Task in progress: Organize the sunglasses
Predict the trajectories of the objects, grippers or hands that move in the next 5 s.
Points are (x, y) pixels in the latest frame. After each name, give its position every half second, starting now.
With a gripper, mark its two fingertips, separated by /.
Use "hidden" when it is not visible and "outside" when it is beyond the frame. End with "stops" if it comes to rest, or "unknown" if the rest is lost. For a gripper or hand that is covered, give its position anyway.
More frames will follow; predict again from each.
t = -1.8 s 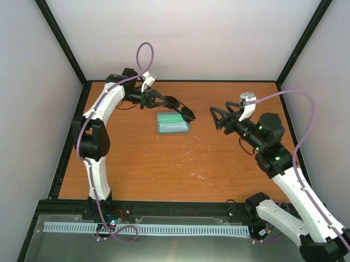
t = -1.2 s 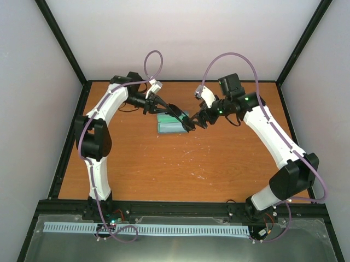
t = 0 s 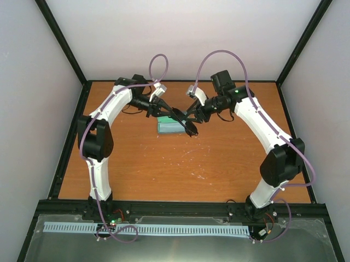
black sunglasses: (184, 122) (184, 122) (184, 123) (183, 123) (185, 117) (178, 121) (179, 124) (179, 129) (178, 126) (176, 116) (180, 105)
robot's left gripper: (174, 114)/(174, 114) (174, 114)/(174, 115) (175, 114)/(174, 115) (171, 106)/(169, 116) (155, 98)/(156, 107) (154, 101)/(155, 110) (152, 104)/(153, 108) (156, 103)/(156, 105) (170, 114)/(169, 118) (178, 118)/(177, 122) (188, 131)/(187, 135)
robot's right gripper: (184, 119)/(188, 113) (184, 120)/(186, 117) (184, 121)/(184, 120) (186, 122)/(186, 122) (183, 116)/(183, 115) (177, 114)/(177, 114) (186, 110)/(187, 110) (183, 127)/(183, 127) (180, 122)/(180, 122) (180, 115)/(180, 115) (182, 108)/(182, 108)

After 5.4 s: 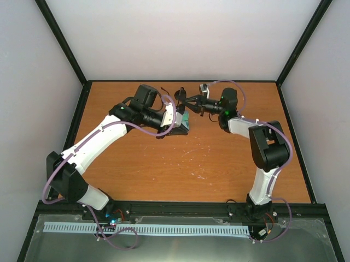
black sunglasses: (180, 101) (180, 112) (184, 120) (184, 122) (182, 122) (179, 119) (175, 123) (174, 124) (171, 123) stops
robot's left gripper: (188, 131)/(188, 134) (183, 122)/(183, 124) (162, 91)/(163, 93) (142, 84)/(143, 86) (132, 81)/(133, 83) (128, 81)/(130, 83) (123, 81)/(124, 82) (122, 81)/(124, 82) (122, 82)/(123, 83) (122, 83)/(124, 85) (123, 86)/(125, 88)
robot's right gripper: (182, 102)/(182, 102) (181, 113)/(181, 113) (186, 119)/(186, 119) (185, 127)/(185, 128) (184, 123)/(184, 124) (180, 120)/(180, 121) (176, 122)/(176, 123) (176, 125)/(176, 126) (173, 124)/(173, 126) (179, 117)/(180, 119) (165, 120)/(171, 115)

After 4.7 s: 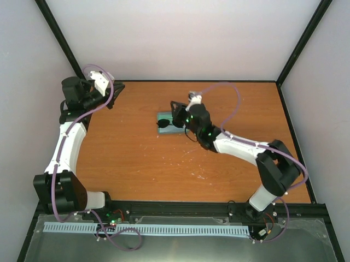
robot's left gripper: (122, 84)/(124, 86) (123, 87)/(125, 89) (122, 88)/(124, 90) (122, 89)/(124, 91) (121, 91)/(124, 93) stops
robot's right gripper: (172, 103)/(176, 104) (169, 135)/(174, 129) (171, 137)/(178, 130) (168, 132)/(174, 124) (169, 128)/(172, 125) (166, 125)/(168, 123) (164, 126)/(168, 121) (165, 129)/(168, 126) (168, 131)/(171, 127) (160, 128)/(160, 128) (152, 129)/(153, 129)

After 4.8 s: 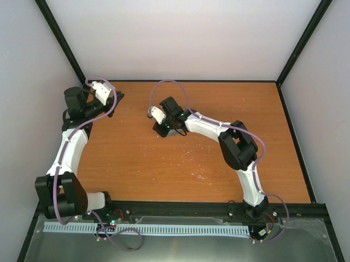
robot's right gripper: (154, 129)/(154, 129) (153, 130)/(153, 130) (156, 129)/(156, 129) (160, 129)/(160, 129) (164, 124)/(165, 123) (170, 119)/(170, 118) (170, 121)/(170, 120) (170, 122)/(171, 122) (174, 124)/(176, 123) (172, 117)/(173, 116) (173, 123)/(173, 122)

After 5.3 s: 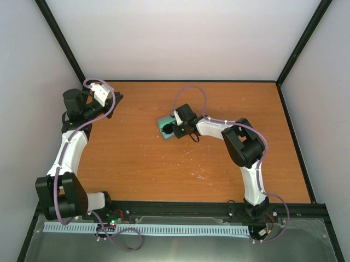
robot's left gripper: (120, 93)/(122, 96) (138, 99)/(139, 100) (154, 102)/(154, 103) (162, 107)/(162, 108) (164, 112)/(164, 112) (169, 111)/(170, 112) (173, 113)/(174, 113) (161, 101)/(161, 102) (166, 111)/(167, 111) (171, 113)/(171, 113) (173, 113)/(173, 113)
robot's right gripper: (177, 130)/(177, 130) (185, 113)/(186, 113) (198, 138)/(198, 138) (187, 134)/(188, 134) (184, 130)/(185, 130) (184, 128)/(184, 128) stops

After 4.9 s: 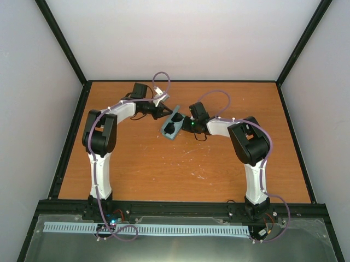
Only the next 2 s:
robot's left gripper: (173, 113)/(173, 113) (177, 119)/(177, 119) (173, 117)/(174, 119) (130, 75)/(143, 84) (117, 107)/(132, 110)
robot's right gripper: (184, 126)/(185, 126) (184, 125)/(184, 125) (188, 126)/(189, 127) (209, 118)/(228, 122) (219, 124)/(238, 131)

